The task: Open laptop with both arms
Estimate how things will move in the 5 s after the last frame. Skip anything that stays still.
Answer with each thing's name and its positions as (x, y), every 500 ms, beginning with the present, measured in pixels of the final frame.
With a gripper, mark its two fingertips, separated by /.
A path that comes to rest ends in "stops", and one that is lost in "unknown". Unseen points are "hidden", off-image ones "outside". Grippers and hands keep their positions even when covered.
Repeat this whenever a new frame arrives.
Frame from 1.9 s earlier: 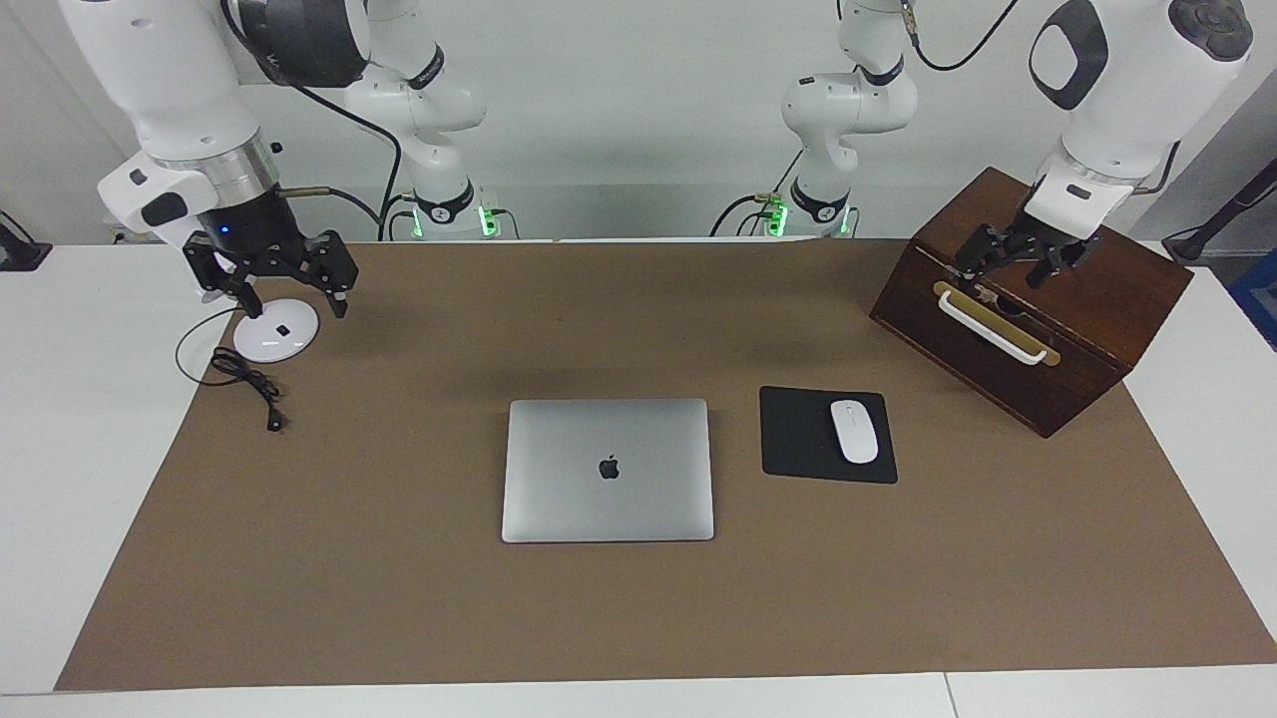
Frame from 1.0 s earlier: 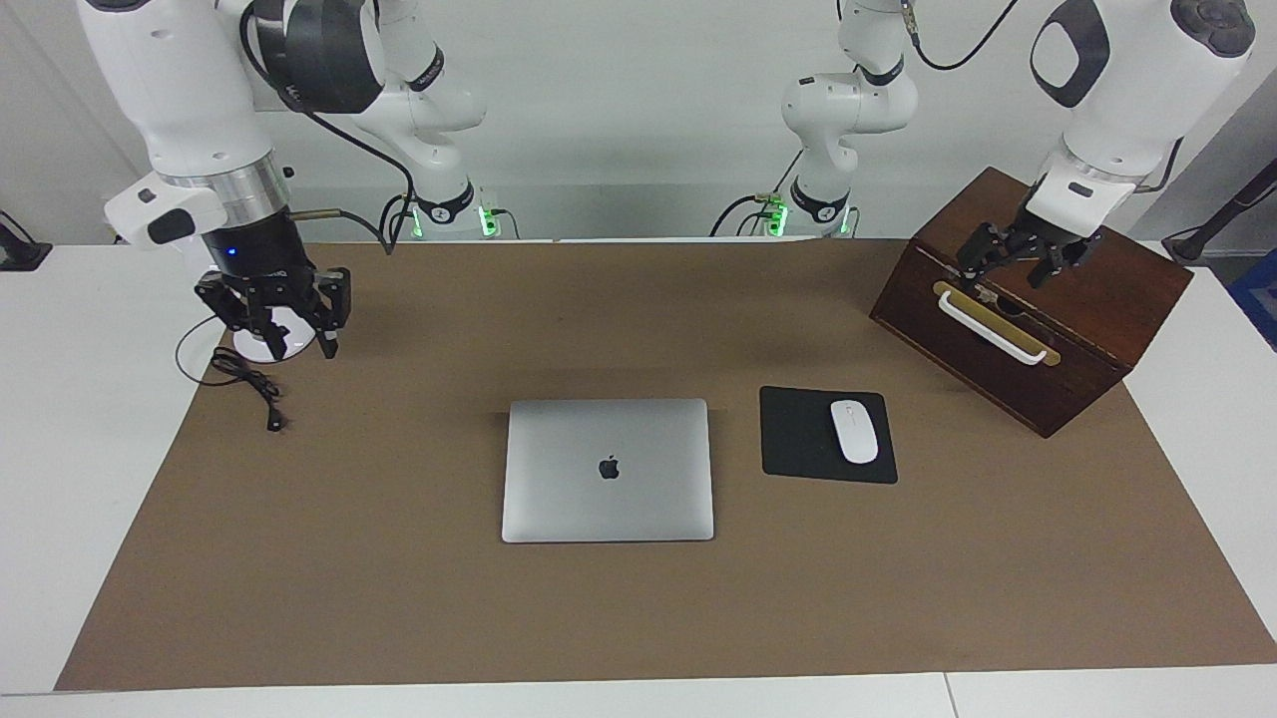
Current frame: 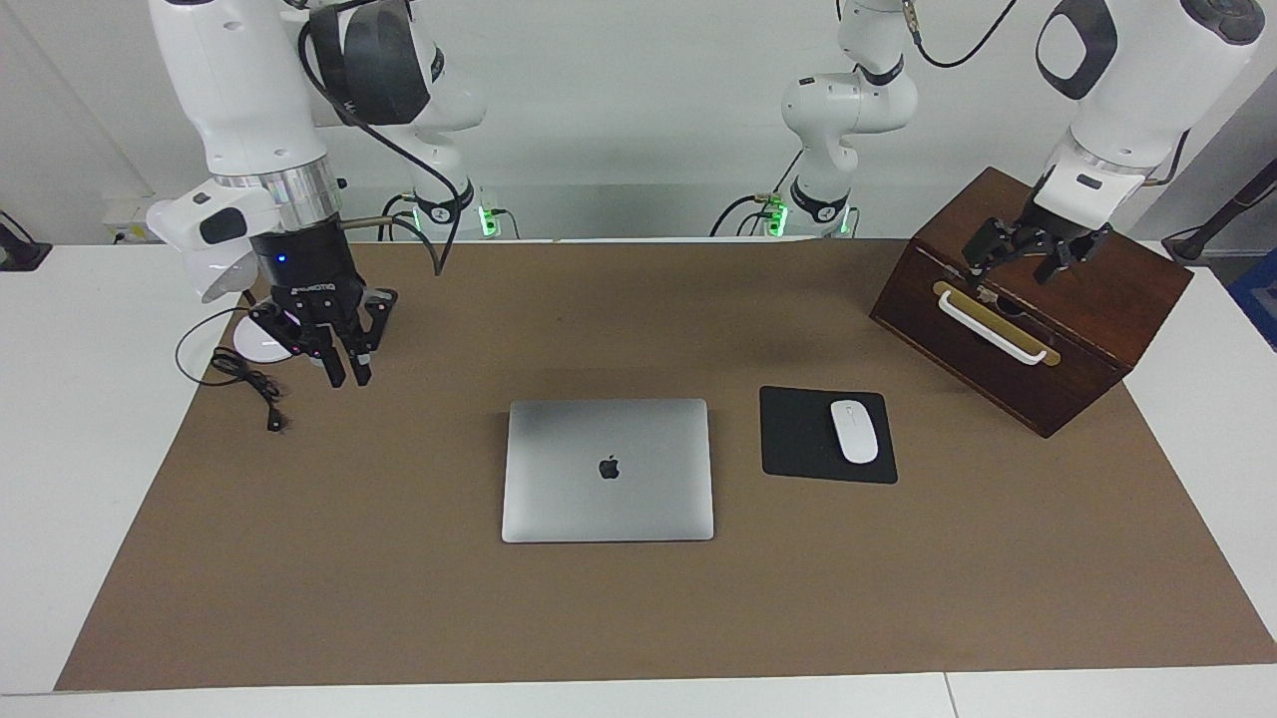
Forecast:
robot's left gripper: (975, 282)/(1038, 278) (978, 276)/(1041, 271) (979, 275)/(1042, 270) (979, 271)/(1042, 266) (979, 271)/(1043, 266) (979, 271)/(1042, 266) (977, 272)/(1039, 268) (989, 287)/(998, 285) (990, 289)/(990, 289) (945, 319)/(946, 319) (887, 380)/(887, 380)
robot's right gripper: (342, 382)/(364, 381) (352, 400)/(431, 393) (409, 405)/(480, 400) (449, 412)/(511, 403) (456, 417)/(515, 410) (456, 418)/(515, 411) (471, 412)/(524, 408) (549, 363)/(592, 363) (583, 361)/(612, 361) (602, 338)/(626, 338) (599, 314)/(619, 317)

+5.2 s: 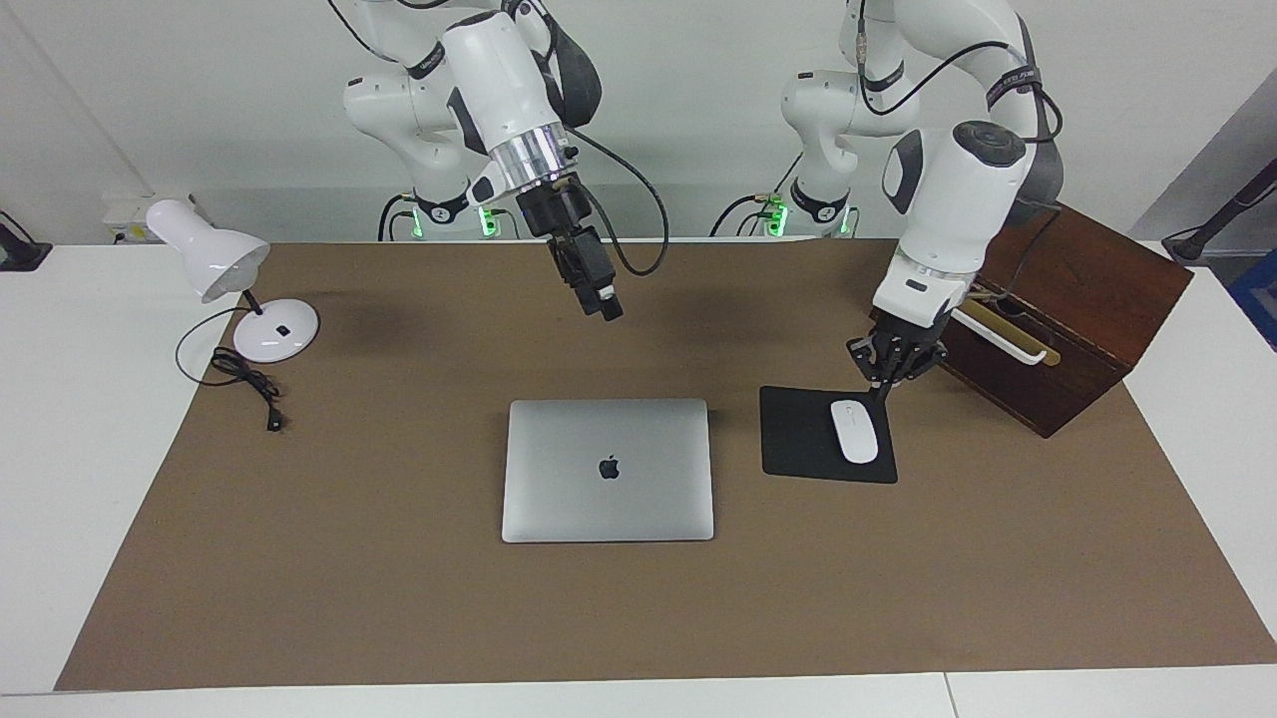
robot's left gripper: (878, 397)/(879, 397) (815, 416)/(815, 416) (761, 405)/(761, 405) (727, 389)/(727, 389) (708, 395)/(709, 395) (704, 403)/(705, 403) (699, 415)/(699, 415) (697, 420)/(697, 420) stops
robot's right gripper: (594, 313)/(614, 318) (588, 319)/(607, 328) (586, 335)/(604, 347) (587, 347)/(604, 359) (589, 361)/(603, 373) (591, 375)/(604, 388) (599, 380)/(612, 393) (600, 378)/(613, 395) (601, 384)/(613, 403) (602, 390)/(613, 409) (604, 394)/(615, 413)

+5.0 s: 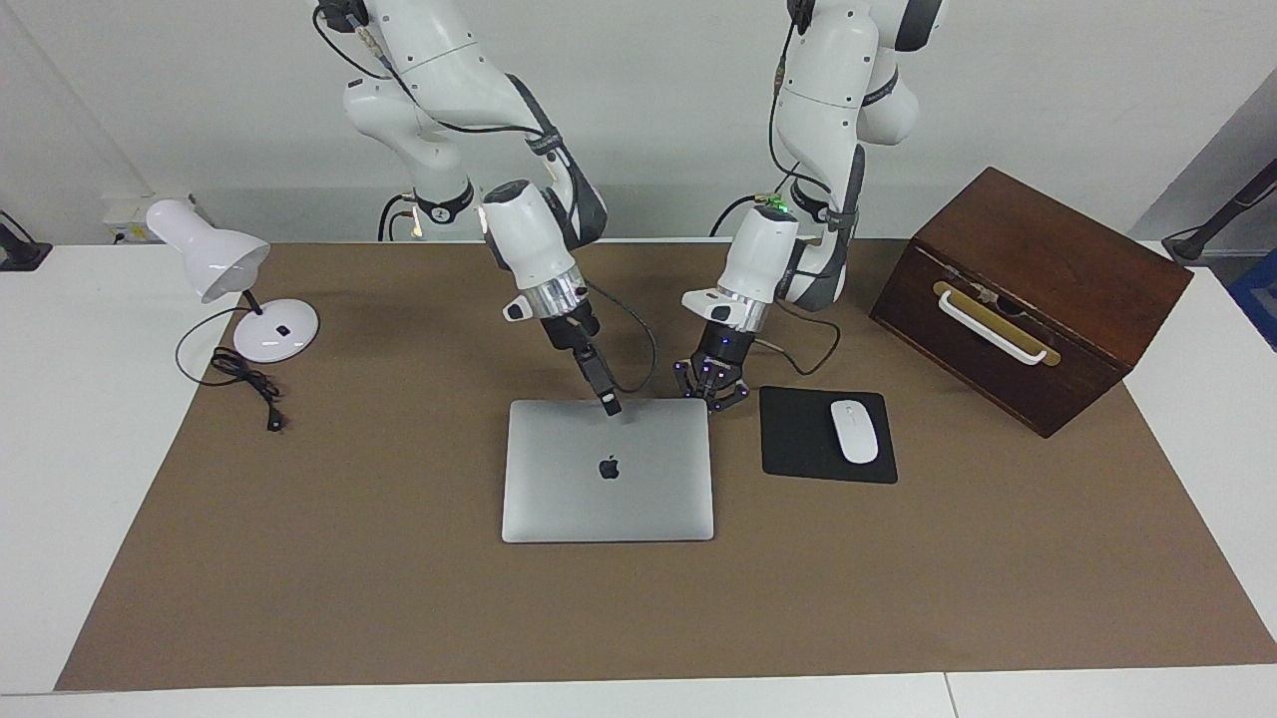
robot's right gripper: (604, 393)/(615, 412) (608, 399)/(619, 419) (611, 407)/(623, 426) (616, 412)/(627, 433) (612, 420)/(625, 447) (604, 425)/(619, 456) (598, 435)/(614, 471) (591, 447)/(608, 486) (589, 470)/(605, 511) (590, 486)/(605, 529) (588, 485)/(604, 528)

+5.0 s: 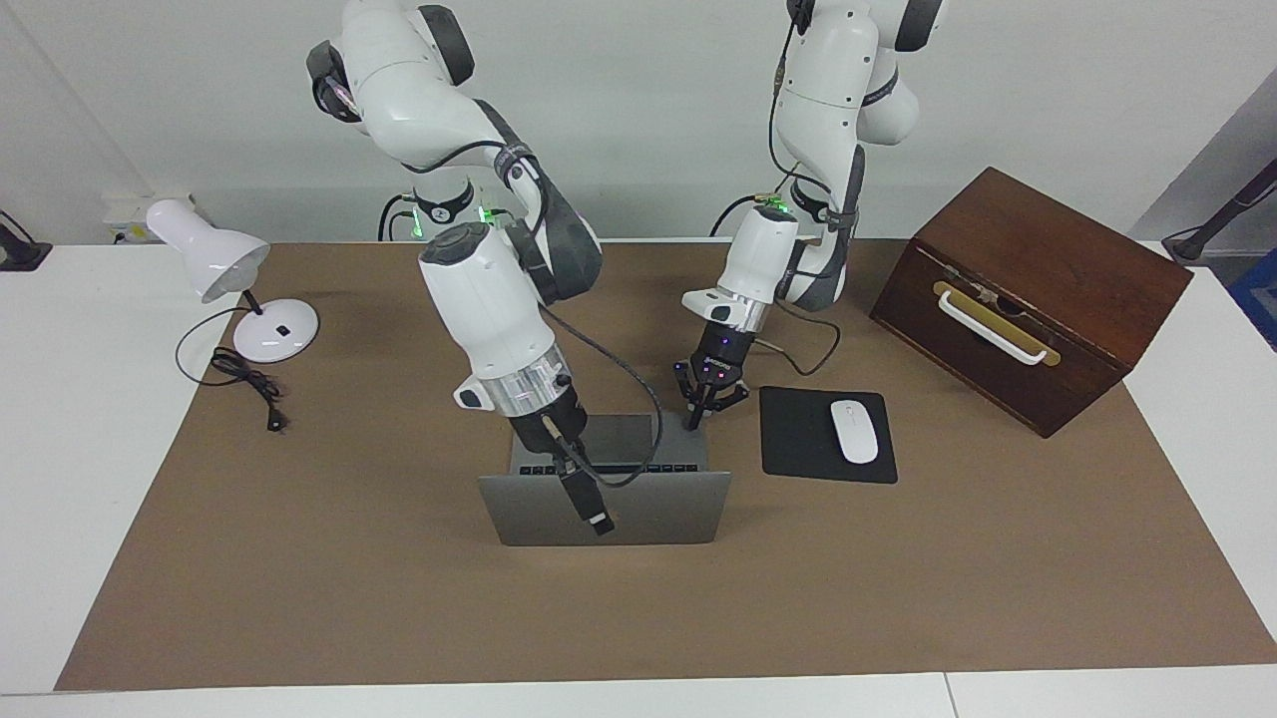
robot's left gripper: (694, 428)/(694, 428) (694, 428)/(694, 429) (692, 435)/(693, 435) (709, 431)/(709, 431) (755, 404)/(756, 404) (857, 358)/(857, 358) (957, 316)/(958, 316) (990, 288)/(1034, 285) (984, 273)/(1047, 269) (980, 266)/(1045, 263) (970, 281)/(1034, 279)
robot's right gripper: (589, 486)/(605, 529) (541, 448)/(570, 488) (429, 374)/(496, 392) (269, 334)/(361, 333) (213, 314)/(295, 313) (211, 300)/(291, 299) (238, 293)/(315, 294) (244, 286)/(319, 290) (246, 287)/(321, 291) (262, 286)/(336, 291) (261, 286)/(335, 291)

